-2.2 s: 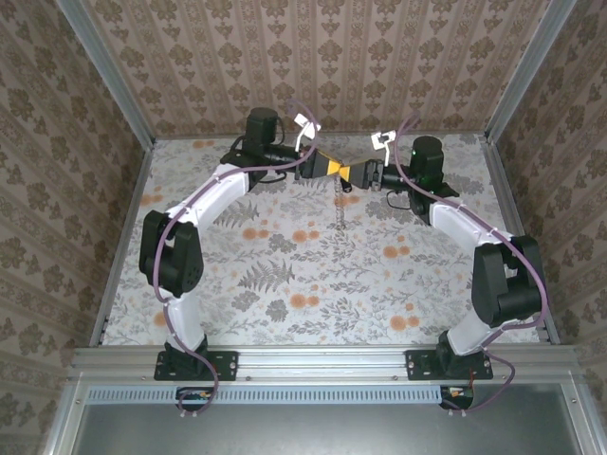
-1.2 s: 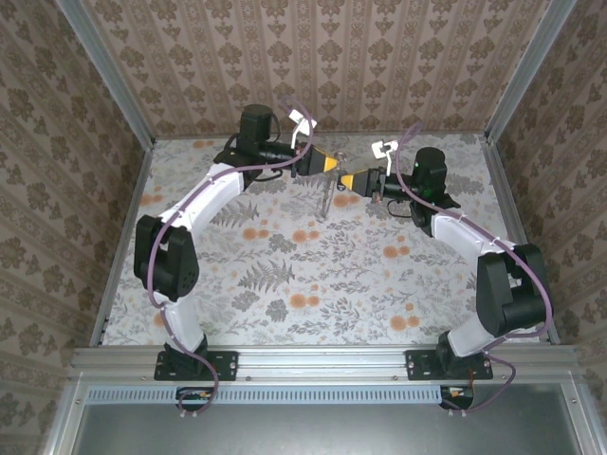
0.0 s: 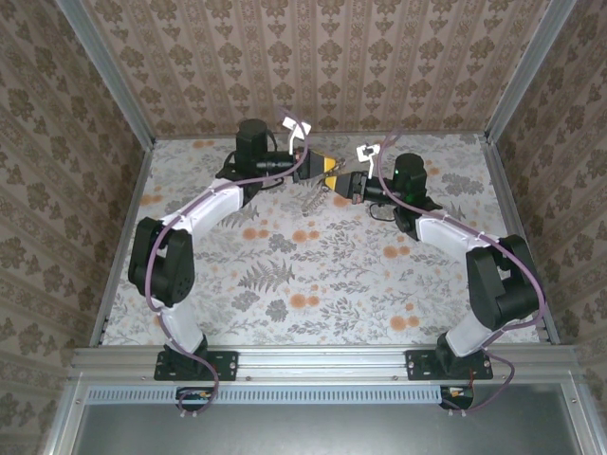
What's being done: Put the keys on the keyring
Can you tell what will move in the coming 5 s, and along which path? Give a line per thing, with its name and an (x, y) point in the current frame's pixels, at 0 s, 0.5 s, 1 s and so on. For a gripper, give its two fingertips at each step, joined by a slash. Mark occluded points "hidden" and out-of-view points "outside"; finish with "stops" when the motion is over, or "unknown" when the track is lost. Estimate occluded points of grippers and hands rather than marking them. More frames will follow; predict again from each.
large metal keyring disc with small rings: (322, 187) (325, 183) (328, 180) (329, 178) (330, 177) (330, 178) (330, 179) (330, 179) (331, 177) (335, 169) (329, 178)
key with black tag: (328, 180) (328, 172) (329, 167) (333, 164) (338, 162) (337, 164) (337, 166) (336, 165) (335, 164) (339, 156) (338, 163)
robot's left gripper: (334, 164)/(334, 164) (329, 156)/(329, 156) (329, 148)/(329, 148) (332, 149)/(332, 149) (332, 148)/(332, 148) (332, 148)/(332, 148) (333, 148)/(333, 148) (333, 148)/(333, 148) (331, 147)/(332, 147) (306, 139)/(310, 140) (308, 138)/(309, 140)
robot's right gripper: (326, 180)/(327, 180) (334, 173)/(334, 173) (322, 168)/(322, 168) (335, 178)/(338, 178) (355, 160)/(358, 160) (340, 148)/(342, 149) (336, 150)/(336, 150) (336, 149)/(336, 149) (336, 147)/(336, 147) (340, 139)/(340, 139) (334, 149)/(334, 149)

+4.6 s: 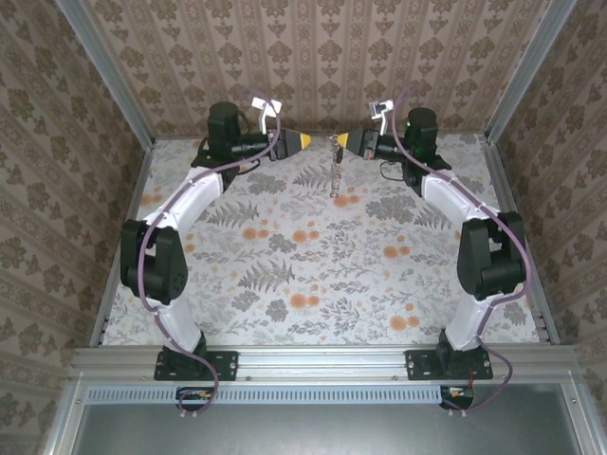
large metal keyring disc with small rings: (336, 167) (327, 181) (327, 182) (326, 183) (323, 184) (324, 187) (322, 187) (321, 187) (322, 188) (324, 186) (327, 182)
key with black tag: (340, 154) (338, 165) (334, 167) (332, 169) (333, 170) (333, 171) (333, 171) (333, 171) (334, 171) (334, 167) (334, 160)
robot's left gripper: (306, 138)/(310, 140) (309, 142)/(310, 144) (316, 150)/(317, 152) (321, 154)/(322, 155) (322, 155)/(323, 156) (319, 153)/(321, 154) (320, 154)/(322, 155) (325, 159)/(327, 160) (326, 158)/(326, 159) (328, 156)/(328, 156) (329, 150)/(329, 150)
robot's right gripper: (338, 139)/(338, 139) (333, 150)/(333, 150) (328, 155)/(328, 155) (328, 155)/(328, 155) (328, 158)/(328, 158) (328, 158)/(328, 158) (328, 158)/(328, 158) (328, 158)/(328, 158) (328, 158)/(328, 158) (330, 153)/(332, 153) (349, 149)/(352, 149)

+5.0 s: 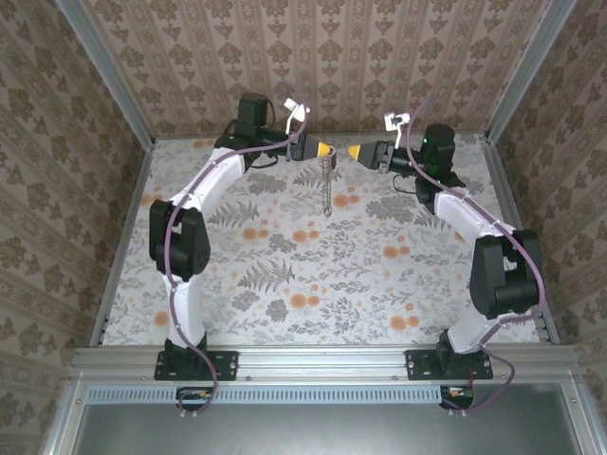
key with black tag: (334, 160) (338, 155) (338, 157) (336, 161) (336, 164) (338, 162) (330, 162) (325, 163) (330, 164) (334, 162) (346, 163)
robot's left gripper: (329, 150)/(329, 150) (331, 144)/(331, 144) (333, 145)/(333, 145) (332, 145)/(332, 145) (332, 145)/(332, 145) (332, 145)/(332, 145) (332, 145)/(332, 145) (332, 144)/(332, 144) (332, 144)/(332, 144) (334, 143)/(334, 143) (341, 144)/(341, 144)
robot's right gripper: (349, 149)/(352, 149) (345, 152)/(351, 149) (335, 156)/(340, 151) (336, 159)/(337, 157) (329, 163)/(332, 159) (350, 155)/(353, 151) (341, 143)/(342, 142) (323, 169)/(323, 169) (346, 160)/(347, 159) (346, 150)/(349, 149) (346, 139)/(348, 139)

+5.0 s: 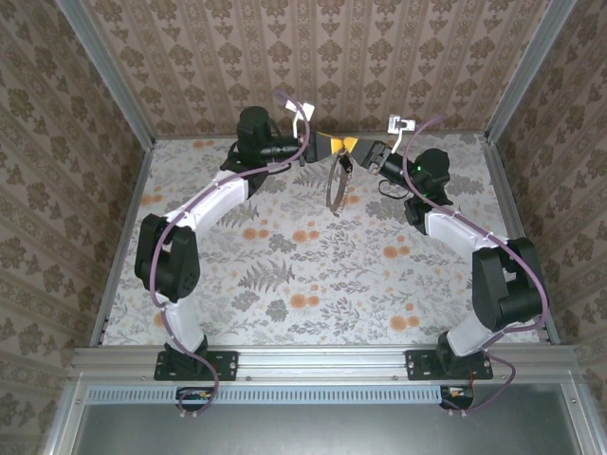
key with black tag: (346, 163) (340, 158) (340, 158) (340, 157) (340, 156) (340, 155) (343, 151) (345, 151) (343, 162) stops
robot's left gripper: (341, 144)/(341, 144) (339, 140)/(339, 140) (339, 139)/(339, 139) (339, 139)/(339, 139) (339, 138)/(339, 138) (339, 137)/(339, 137) (328, 130)/(331, 133) (318, 122)/(319, 129) (322, 141)/(322, 145) (332, 146)/(332, 149) (334, 150)/(334, 152)
robot's right gripper: (346, 139)/(348, 139) (347, 142)/(348, 142) (341, 146)/(342, 146) (349, 143)/(351, 143) (343, 142)/(344, 142) (341, 141)/(341, 141) (343, 138)/(343, 138) (341, 141)/(341, 140) (339, 150)/(339, 150) stops

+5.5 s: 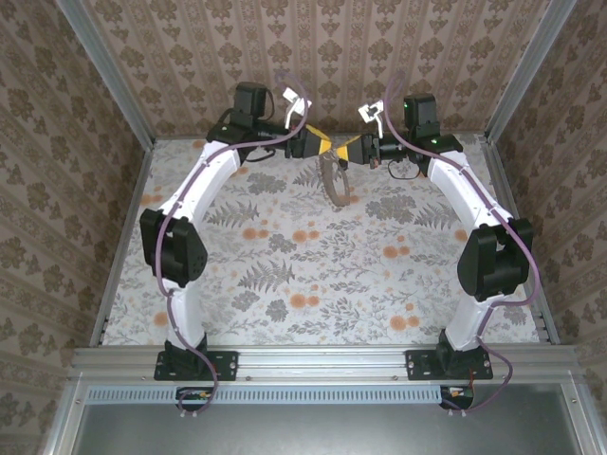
robot's left gripper: (328, 142)/(331, 146) (330, 141)/(332, 146) (331, 144)/(332, 148) (338, 151)/(339, 154) (337, 152)/(337, 153) (337, 153)/(337, 154) (336, 156)/(337, 159) (336, 157)/(336, 157) (339, 154)/(339, 154) stops
robot's right gripper: (338, 151)/(338, 151) (337, 152)/(338, 152) (337, 152)/(337, 152) (338, 152)/(338, 151) (339, 151)/(339, 151) (339, 152)/(339, 151) (339, 152)/(339, 152) (339, 152)/(339, 152) (345, 148)/(347, 146) (349, 151)/(350, 149) (347, 157)/(348, 154)

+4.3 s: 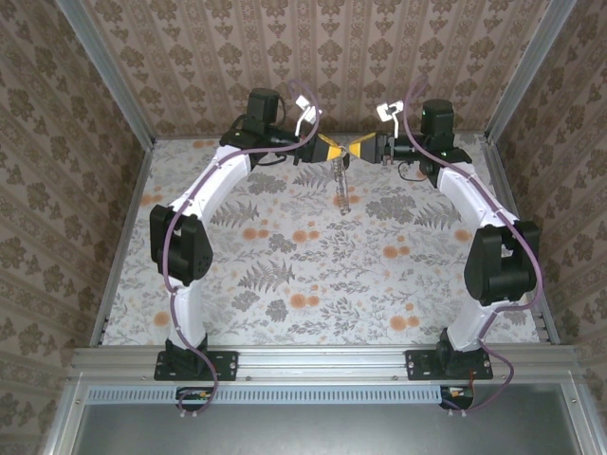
large metal keyring disc with small rings: (341, 181) (340, 179) (340, 176) (337, 177) (330, 176) (329, 175) (329, 174) (328, 173) (329, 173) (325, 172) (322, 168)
key with black tag: (346, 160) (348, 161) (349, 162) (349, 166) (340, 171) (336, 171) (332, 172) (330, 170) (333, 159) (330, 157) (328, 155)
robot's left gripper: (340, 152)/(340, 152) (340, 150)/(340, 150) (340, 150)/(340, 150) (338, 148)/(338, 148) (337, 147)/(337, 147) (333, 149)/(333, 149) (332, 149)/(332, 149) (335, 148)/(335, 148) (330, 137)/(330, 137) stops
robot's right gripper: (349, 148)/(351, 146) (349, 158)/(350, 155) (344, 158)/(345, 157) (344, 162)/(344, 161) (334, 167)/(334, 167) (335, 167)/(335, 166) (328, 169)/(328, 169) (325, 170)/(326, 169) (349, 181)/(356, 178) (349, 148)/(353, 149) (341, 142)/(343, 143)

